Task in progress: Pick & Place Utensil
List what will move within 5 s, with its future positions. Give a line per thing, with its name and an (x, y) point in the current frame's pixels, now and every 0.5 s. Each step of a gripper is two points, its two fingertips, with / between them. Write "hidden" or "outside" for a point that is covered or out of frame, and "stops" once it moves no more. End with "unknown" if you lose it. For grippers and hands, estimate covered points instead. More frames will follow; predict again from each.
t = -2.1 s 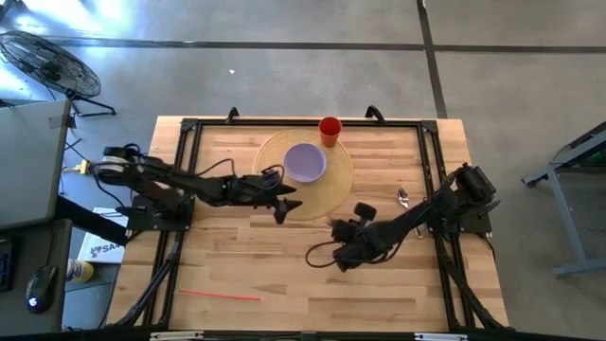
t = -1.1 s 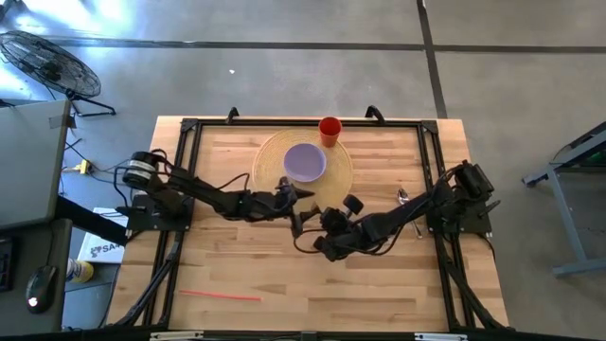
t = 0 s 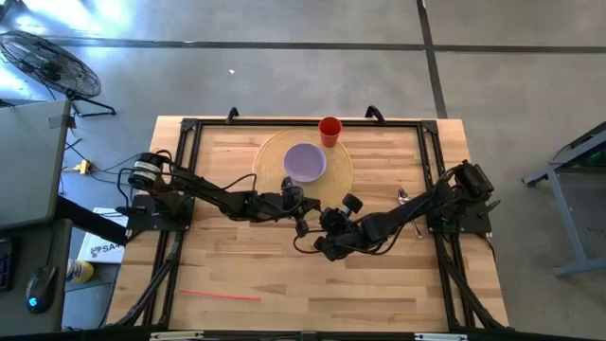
metal fork: (324, 221) (311, 227) (294, 235) (286, 242) (285, 244) (287, 244) (286, 234) (284, 219) (284, 198) (290, 166) (298, 164)
robot's left gripper: (320, 202)/(320, 202) (306, 206)/(306, 206) (297, 208)/(297, 208) (292, 216)/(292, 216) (292, 221)/(292, 221) (294, 219)/(294, 219) (296, 212)/(295, 216) (281, 177)/(283, 185) (268, 186)/(272, 195) stops
robot's right gripper: (322, 215)/(322, 214) (317, 232)/(318, 225) (305, 270)/(303, 265) (295, 272)/(292, 270) (287, 270)/(284, 270) (283, 262)/(282, 262) (283, 265)/(282, 265) (278, 253)/(278, 253) (272, 199)/(272, 199) (279, 168)/(279, 167) (284, 159)/(284, 159)

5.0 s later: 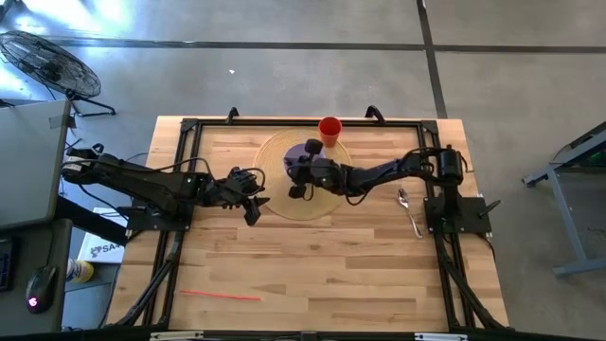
robot's right gripper: (284, 159)/(284, 159) (282, 162)/(283, 162) (285, 169)/(285, 169) (289, 175)/(289, 174) (288, 177)/(289, 173) (288, 181)/(290, 174) (300, 188)/(301, 181) (314, 187)/(315, 180) (366, 194)/(369, 189) (396, 205)/(401, 199) (406, 211)/(412, 207)

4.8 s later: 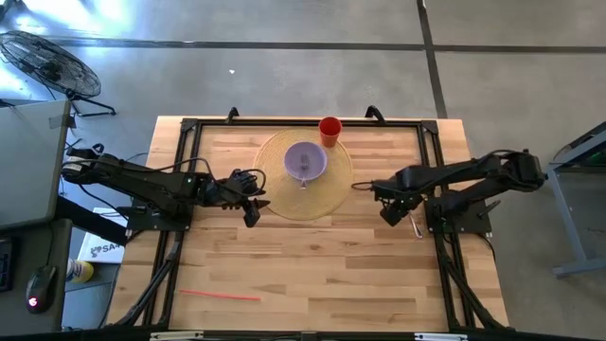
metal spoon: (409, 211) (410, 212) (379, 219) (348, 226) (320, 225) (312, 223) (308, 220) (308, 219) (301, 214) (291, 210) (294, 215)
robot's left gripper: (266, 192)/(270, 201) (266, 192)/(270, 201) (269, 192)/(273, 201) (273, 211)/(277, 220) (283, 220)/(287, 231) (291, 215)/(297, 225) (297, 208)/(303, 219) (298, 210)/(299, 210) (292, 207)/(293, 207) (277, 200)/(277, 201) (279, 202)/(279, 202)
robot's right gripper: (402, 210)/(407, 205) (403, 214)/(407, 211) (396, 213)/(397, 212) (361, 224)/(361, 223) (320, 219)/(320, 219) (308, 213)/(308, 213) (306, 212)/(306, 211) (305, 212)/(306, 212) (306, 223)/(308, 217) (335, 212)/(341, 204) (331, 221)/(336, 213)

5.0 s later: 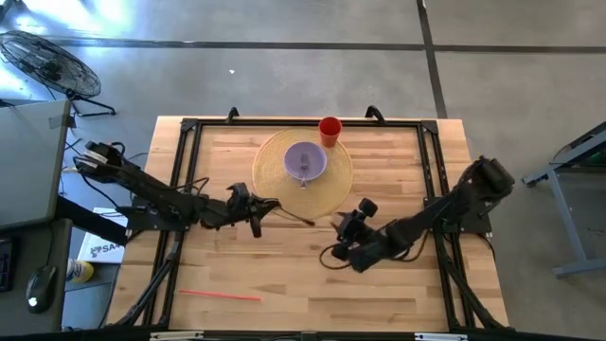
metal spoon: (294, 215) (296, 217) (298, 215) (299, 214) (299, 214) (299, 205) (307, 182) (318, 166) stops
robot's left gripper: (279, 202)/(279, 202) (279, 202)/(280, 202) (281, 201)/(281, 201) (281, 199)/(281, 200) (281, 199)/(281, 201) (277, 192)/(281, 201) (250, 167)/(259, 179) (245, 166)/(253, 178) (246, 169)/(254, 180) (246, 169)/(254, 180) (254, 180)/(259, 193)
robot's right gripper: (331, 221)/(336, 213) (325, 227)/(326, 220) (314, 229)/(316, 222) (315, 226)/(315, 223) (315, 223)/(315, 223) (314, 221)/(314, 221) (327, 185)/(327, 185) (334, 172)/(334, 172) (326, 174)/(326, 174) (328, 174)/(329, 174) (328, 167)/(331, 167)

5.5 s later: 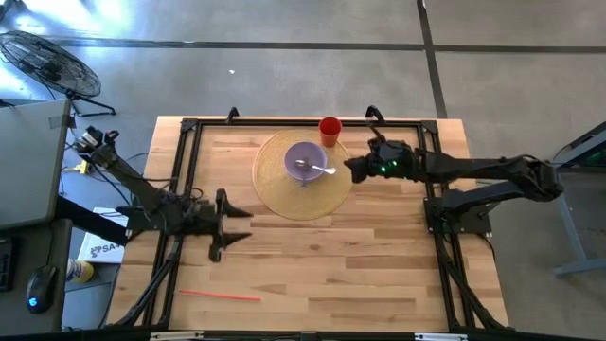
red straw: (220, 296) (220, 296) (220, 296) (220, 294) (225, 286) (246, 265) (272, 254) (284, 249) (285, 249) (297, 229) (335, 145)
robot's left gripper: (253, 216)/(252, 233) (253, 271)/(249, 288) (240, 285)/(237, 301) (240, 290)/(238, 296) (245, 287)/(244, 288) (264, 268)/(264, 268) (291, 259)/(291, 259) (295, 257)/(295, 257) (295, 251)/(295, 251) (282, 243)/(283, 252) (259, 249)/(262, 259)
robot's right gripper: (343, 163)/(347, 161) (349, 202)/(352, 197) (351, 203)/(354, 197) (351, 203)/(354, 198) (351, 203)/(354, 198) (335, 222)/(337, 214) (307, 260)/(306, 251) (296, 264)/(295, 255) (296, 258)/(296, 258) (297, 245)/(297, 245) (339, 138)/(339, 137)

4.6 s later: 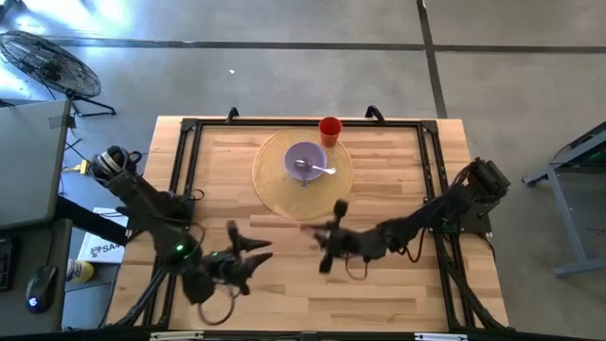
red straw: (300, 223) (344, 126) (341, 121) (338, 129) stops
robot's left gripper: (273, 243)/(274, 253) (260, 250)/(262, 260) (262, 257)/(263, 267) (262, 260)/(263, 270) (262, 260)/(263, 270) (263, 261)/(263, 270) (267, 266)/(267, 277) (295, 237)/(294, 248) (272, 221)/(271, 232) (251, 195)/(250, 205) (238, 193)/(236, 203)
robot's right gripper: (301, 229)/(302, 228) (347, 123)/(347, 123) (344, 116)/(344, 116) (335, 122)/(339, 119) (352, 110)/(363, 103) (369, 154)/(375, 142) (361, 204)/(363, 190) (372, 217)/(371, 203) (379, 231)/(374, 216) (366, 216)/(365, 211) (370, 206)/(370, 205)

